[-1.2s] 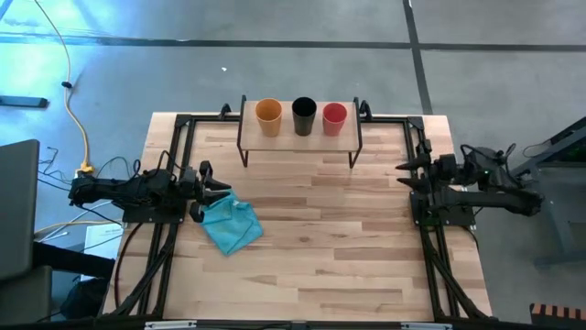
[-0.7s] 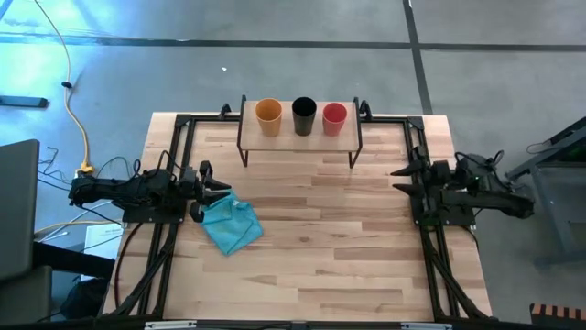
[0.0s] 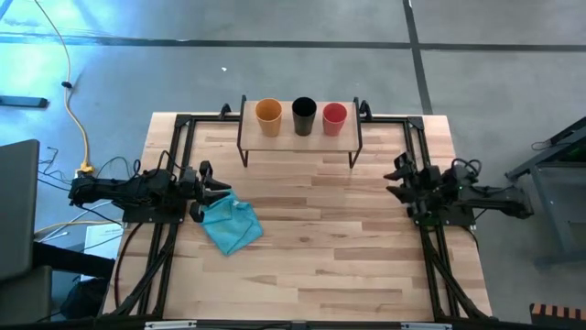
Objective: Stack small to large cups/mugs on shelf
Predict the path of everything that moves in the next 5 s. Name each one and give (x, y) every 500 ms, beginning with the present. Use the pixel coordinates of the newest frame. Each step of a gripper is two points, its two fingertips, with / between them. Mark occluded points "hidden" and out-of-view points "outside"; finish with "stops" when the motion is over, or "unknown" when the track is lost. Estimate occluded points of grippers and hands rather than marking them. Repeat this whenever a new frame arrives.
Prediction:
robot's right gripper: (386, 187)/(383, 177) (390, 180)/(387, 171) (375, 190)/(373, 182) (368, 195)/(367, 187) stops

